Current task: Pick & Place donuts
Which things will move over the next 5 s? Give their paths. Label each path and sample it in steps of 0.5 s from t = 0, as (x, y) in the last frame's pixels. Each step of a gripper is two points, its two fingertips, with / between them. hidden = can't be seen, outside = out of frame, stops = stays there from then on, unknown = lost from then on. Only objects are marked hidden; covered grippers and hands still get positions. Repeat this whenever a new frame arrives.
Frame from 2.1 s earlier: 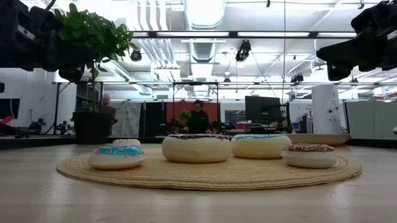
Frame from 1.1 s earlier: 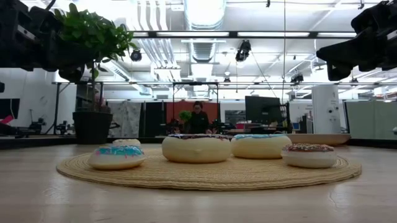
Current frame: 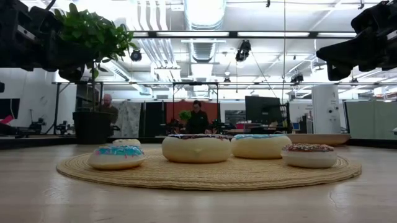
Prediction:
robot's left gripper: (97, 60)/(97, 60) (97, 60)/(97, 60) (97, 60)/(97, 60) (97, 60)/(97, 60) (98, 54)/(98, 54) (98, 46)/(98, 46) (96, 17)/(96, 17) (98, 34)/(98, 34) (97, 55)/(97, 55) outside (98, 35)/(98, 35)
robot's right gripper: (319, 53)/(318, 54) (319, 53)/(318, 54) (319, 53)/(318, 54) (319, 53)/(318, 54) (319, 47)/(317, 48) (318, 42)/(317, 43) (321, 16)/(320, 17) (319, 38)/(317, 39) (319, 54)/(318, 55) (321, 16)/(320, 17) (318, 38)/(317, 40)

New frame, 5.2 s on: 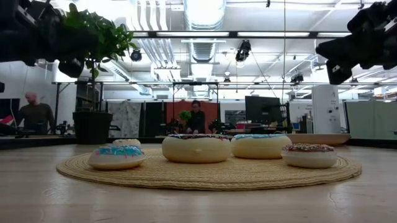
robot's left gripper: (98, 46)/(98, 46) (96, 61)/(96, 61) stops
robot's right gripper: (318, 49)/(317, 50) (319, 54)/(318, 55) (319, 54)/(318, 55) (319, 53)/(318, 54) (319, 32)/(317, 34) (325, 3)/(323, 5) outside outside outside outside outside

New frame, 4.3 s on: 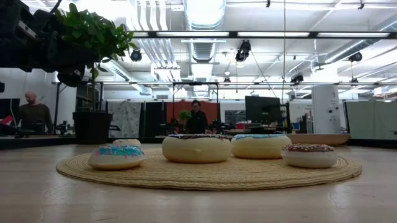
robot's right gripper: outside outside outside outside outside outside (239, 0)/(239, 1) (239, 28)/(239, 29) (257, 61)/(256, 62) (277, 96)/(276, 96) (286, 100)/(284, 101)

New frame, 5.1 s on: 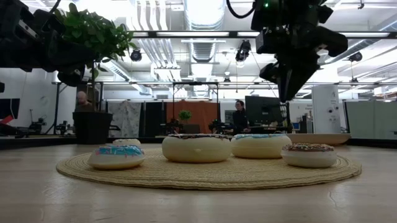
robot's right gripper: (287, 100)/(283, 102) (290, 111)/(278, 116) (280, 112)/(263, 117) (285, 122)/(263, 126) (288, 133)/(265, 134) (291, 140)/(268, 138) (292, 147)/(268, 144) stops

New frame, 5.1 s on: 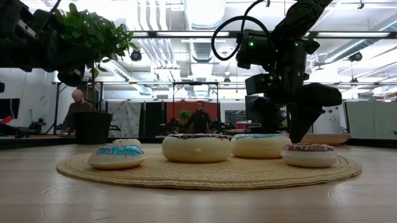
small frosted donut: hidden hidden hidden hidden (261, 110) (257, 104) (261, 105) (269, 109) (277, 114) (286, 119) (290, 123)
robot's right gripper: (291, 148)/(268, 146) (290, 148)/(269, 146) (287, 147)/(271, 146) (286, 145)/(271, 144) (271, 118)/(259, 119) (258, 103)/(250, 104) (263, 106)/(260, 107) (268, 110)/(269, 110) (273, 112)/(279, 113) (281, 118)/(289, 119) (286, 129)/(295, 128)

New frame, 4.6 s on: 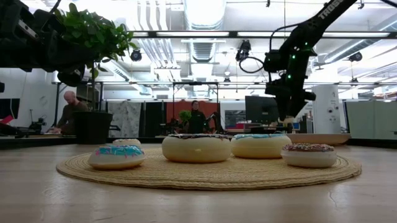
small frosted donut: (287, 120) (290, 124) (294, 128) (297, 133) (298, 133) (301, 132) stops
robot's right gripper: (282, 121)/(290, 122) (287, 129)/(296, 128) (290, 131)/(300, 131) (291, 134)/(302, 134) (292, 134)/(302, 133) (295, 134)/(306, 133) stops

